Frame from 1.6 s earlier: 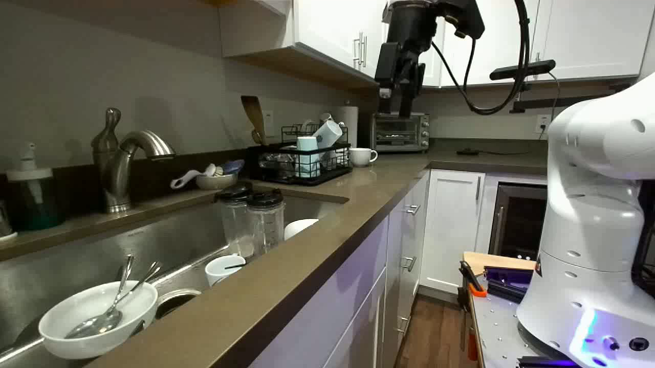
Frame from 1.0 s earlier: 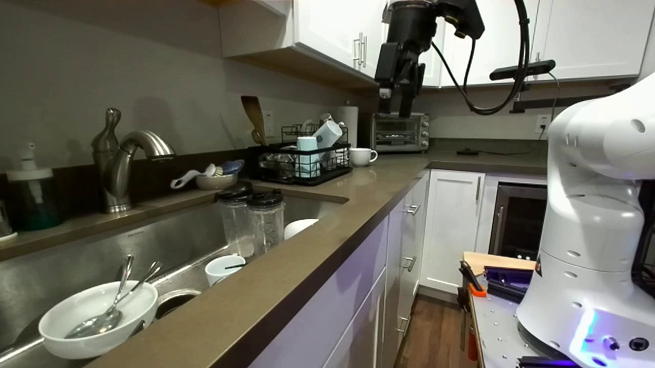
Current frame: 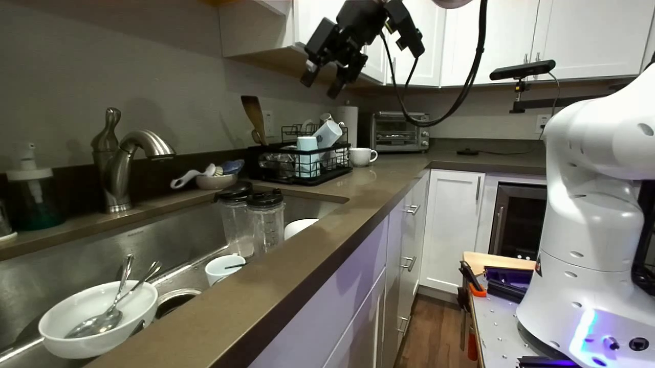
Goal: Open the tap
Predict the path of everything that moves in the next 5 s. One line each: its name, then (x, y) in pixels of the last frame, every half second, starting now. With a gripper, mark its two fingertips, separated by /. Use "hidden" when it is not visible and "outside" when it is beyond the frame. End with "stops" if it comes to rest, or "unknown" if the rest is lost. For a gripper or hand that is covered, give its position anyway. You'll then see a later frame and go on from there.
gripper: (329, 97)/(305, 86) (296, 87)/(270, 70) (262, 87)/(234, 68) (258, 78)/(229, 58) (240, 76)/(209, 59) (227, 74)/(193, 60) (224, 73)/(190, 58) (211, 52)/(175, 33) (194, 74)/(164, 63) (170, 79)/(158, 76) (169, 91)/(158, 88)

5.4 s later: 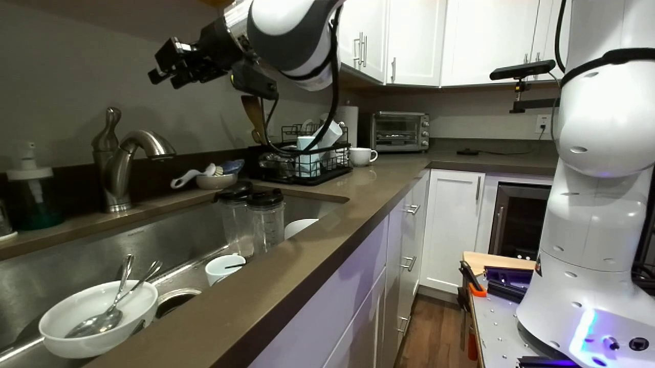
gripper: (172, 85)/(152, 80) (174, 70)/(139, 61) (163, 99)/(130, 96) (132, 103)/(114, 102) (126, 115)/(126, 115) (123, 120)/(122, 120) (114, 112)/(112, 112) (113, 111)/(112, 111) (113, 111)/(112, 111) (110, 109)/(109, 109) (100, 96)/(99, 96)

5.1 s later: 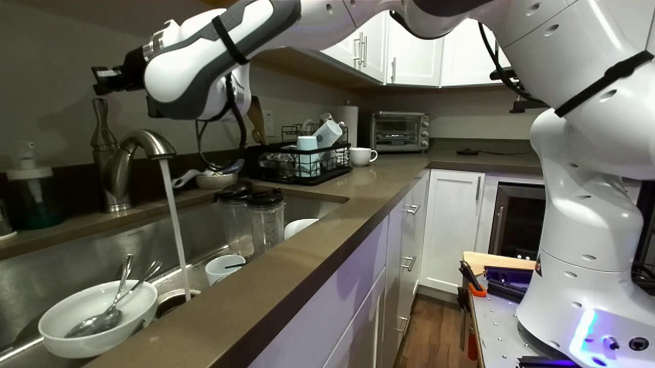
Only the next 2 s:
gripper: (99, 91)/(97, 91) (102, 91)/(100, 91) (111, 74)/(109, 74) (137, 66)/(136, 66) (169, 71)/(168, 71)

